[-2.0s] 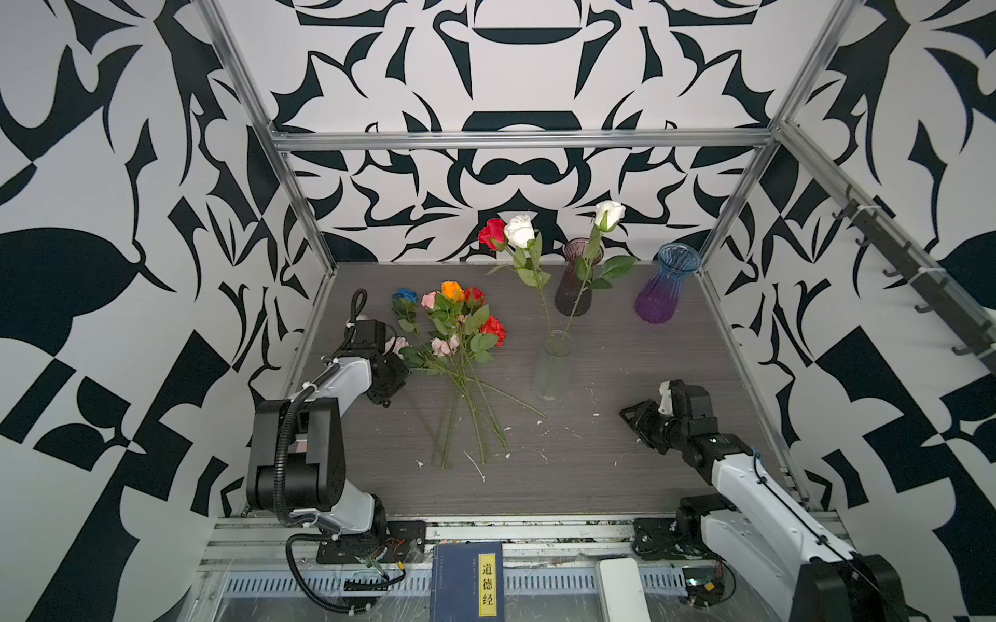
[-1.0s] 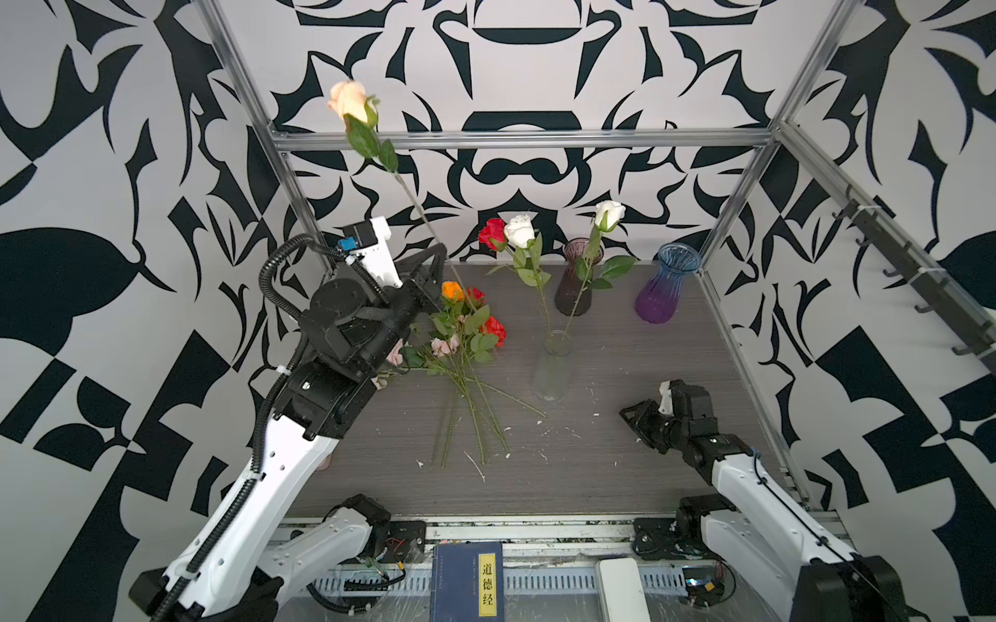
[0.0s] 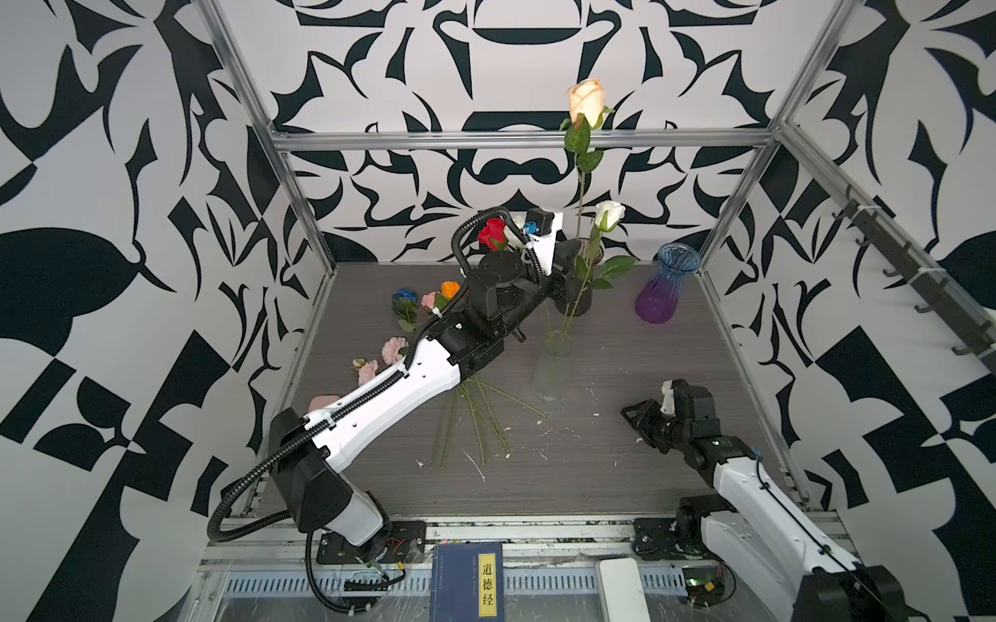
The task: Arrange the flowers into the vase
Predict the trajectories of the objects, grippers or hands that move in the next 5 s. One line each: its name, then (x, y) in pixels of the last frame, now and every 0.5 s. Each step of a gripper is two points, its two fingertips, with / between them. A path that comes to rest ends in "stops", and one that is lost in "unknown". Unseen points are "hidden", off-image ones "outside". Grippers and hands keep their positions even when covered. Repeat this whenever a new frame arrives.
peach rose: (582, 190) (573, 224) (566, 258) (559, 292) (554, 289) (552, 286) (551, 286) (551, 286) (551, 286) (543, 278) (520, 266)
clear glass vase with red and white roses: (552, 364) (552, 364) (552, 364) (552, 364) (552, 364) (552, 364) (552, 364) (552, 364) (552, 364) (547, 352) (533, 339)
left gripper: (574, 244)/(579, 249) (566, 264)/(570, 269) (562, 277)/(568, 282) (540, 291)/(556, 298) (461, 325)/(489, 335) (423, 354)/(456, 368) (403, 383)/(437, 398) (394, 390)/(428, 409) (395, 392)/(428, 409) (393, 397)/(425, 416) (390, 409)/(419, 426)
right gripper: (621, 414)/(627, 409) (621, 414)/(627, 409) (622, 414)/(629, 409) (615, 410)/(623, 405) (579, 393)/(596, 387) (552, 377)/(575, 370) (543, 361)/(570, 355) (540, 373)/(566, 367) (538, 361)/(566, 356) (533, 350)/(559, 346) (517, 338)/(544, 333)

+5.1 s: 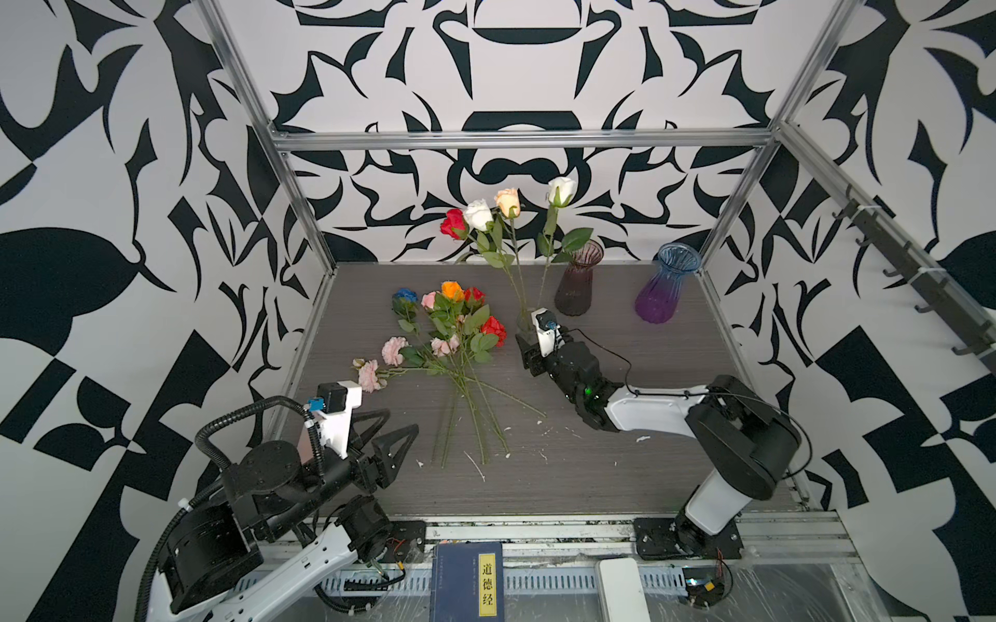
peach rose: (517, 264) (506, 233) (497, 215) (488, 206) stops
clear glass vase with red and white roses: (531, 337) (516, 305) (505, 286) (497, 276) stops
left gripper: (389, 411)/(419, 428) (393, 422)/(420, 438) (395, 424)/(421, 439) (395, 423)/(422, 439) (395, 423)/(421, 439) (390, 424)/(417, 439) (393, 425)/(420, 439) (400, 425)/(427, 440) stops
right gripper: (515, 336)/(542, 331) (504, 301)/(529, 297) (493, 281)/(518, 278) (485, 272)/(509, 268) (484, 280)/(509, 275) (497, 276)/(520, 271) (556, 236)/(570, 226) (598, 240)/(605, 227) (598, 253)/(605, 244) (595, 255)/(601, 248) (592, 256)/(598, 253)

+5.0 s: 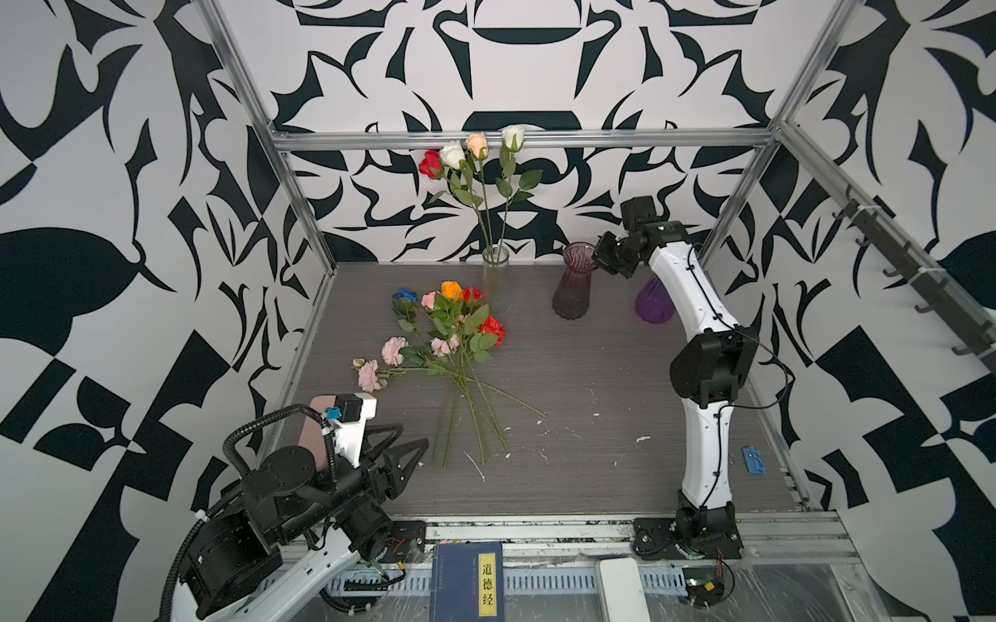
dark maroon glass vase: (574, 281) (586, 332) (569, 381) (556, 384) (547, 374) (549, 360) stops
pale pink two-bloom flower stem: (436, 375) (436, 375) (436, 375) (428, 373) (416, 369) stops
left gripper: (401, 426)/(428, 442) (401, 426)/(428, 442) (401, 426)/(429, 442) (401, 426)/(430, 442) (401, 426)/(430, 442) (403, 425)/(431, 440) (407, 423)/(434, 438) (447, 403)/(465, 413) (423, 349)/(436, 361) (413, 341)/(424, 354) (412, 345)/(422, 358)
right gripper: (591, 257)/(598, 253) (597, 303)/(603, 299) (583, 354)/(589, 349) (573, 362)/(580, 357) (565, 351)/(571, 347) (569, 334)/(577, 328) (580, 327)/(590, 315) (616, 397)/(625, 391) (612, 418)/(620, 413) stops

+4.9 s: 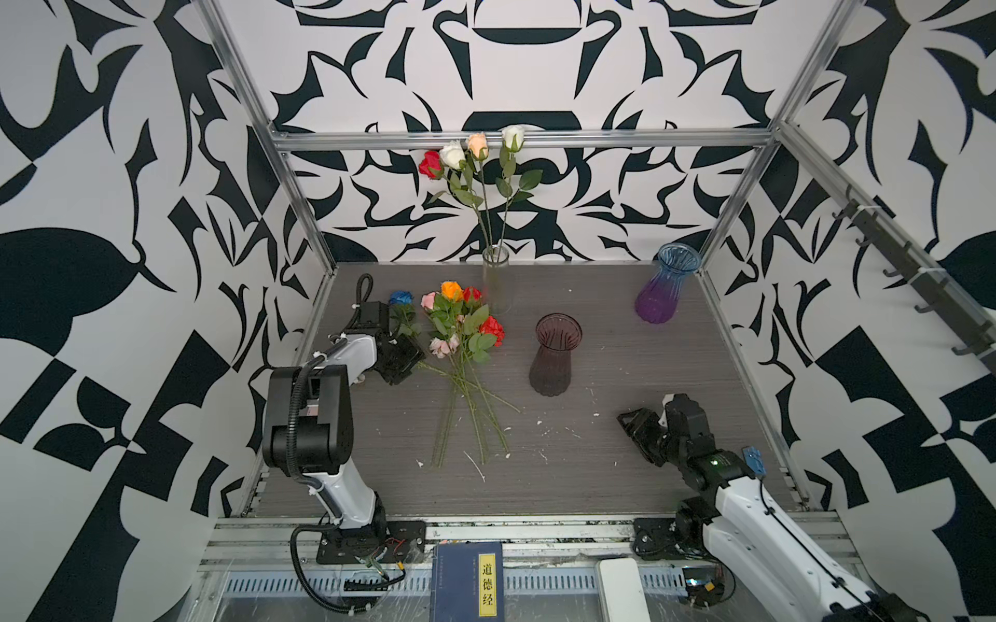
pink rose: (456, 361) (456, 361) (456, 361) (456, 361) (456, 361) (448, 339) (422, 291) (434, 259) (480, 247) (506, 260) (531, 272)
left gripper: (412, 345)/(422, 358) (421, 334)/(431, 346) (432, 327)/(443, 341) (442, 328)/(452, 341) (445, 336)/(450, 341) (440, 319)/(445, 323) (421, 290)/(426, 295) (438, 270)/(443, 275) (485, 257)/(490, 262) (510, 264)/(516, 267) (536, 270)/(542, 273)

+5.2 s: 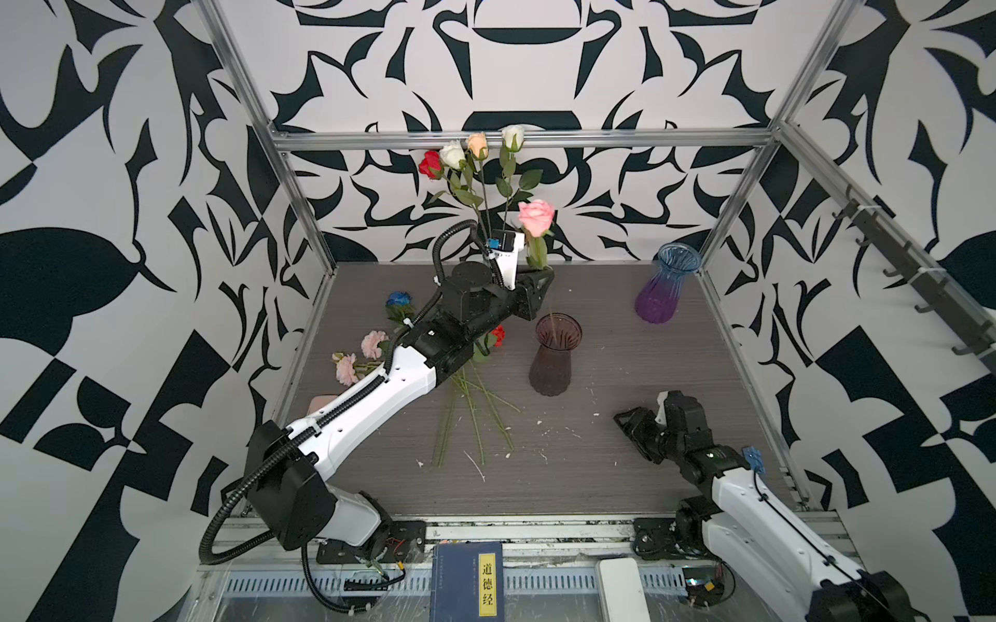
orange-yellow rose: (468, 355) (468, 355) (468, 355) (468, 355) (468, 355) (468, 355) (468, 355) (456, 304) (445, 254) (502, 210) (595, 202)
left gripper: (546, 272)/(552, 275) (508, 286)/(523, 290) (466, 304)/(483, 309) (455, 329)/(471, 334) (458, 347)/(473, 351) (461, 356)/(476, 358) (468, 361)/(475, 362) (467, 330)/(473, 333) (465, 300)/(471, 304) (507, 276)/(514, 281) (571, 273)/(577, 278)

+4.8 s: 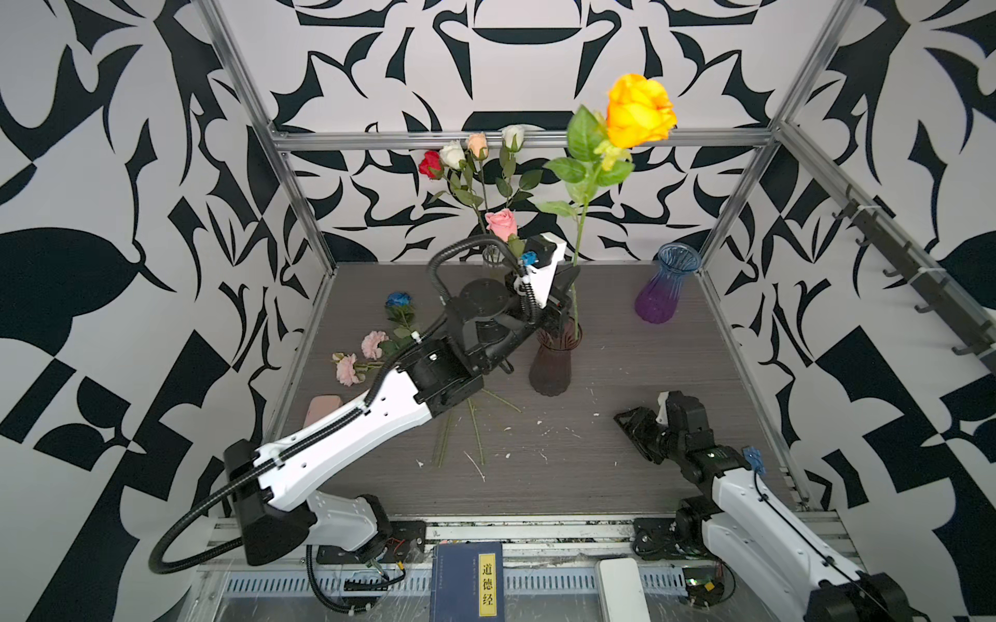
orange-yellow rose: (599, 190) (588, 220) (577, 250) (566, 280) (564, 273) (580, 272) stops
left gripper: (573, 267)/(579, 272) (568, 281)/(574, 286) (562, 295)/(569, 299) (557, 309)/(563, 313) (547, 308)/(563, 314) (514, 311)/(531, 318) (447, 325)/(466, 330) (452, 338)/(470, 342) (456, 351)/(473, 353) (460, 356)/(474, 357) (464, 355)/(473, 356)

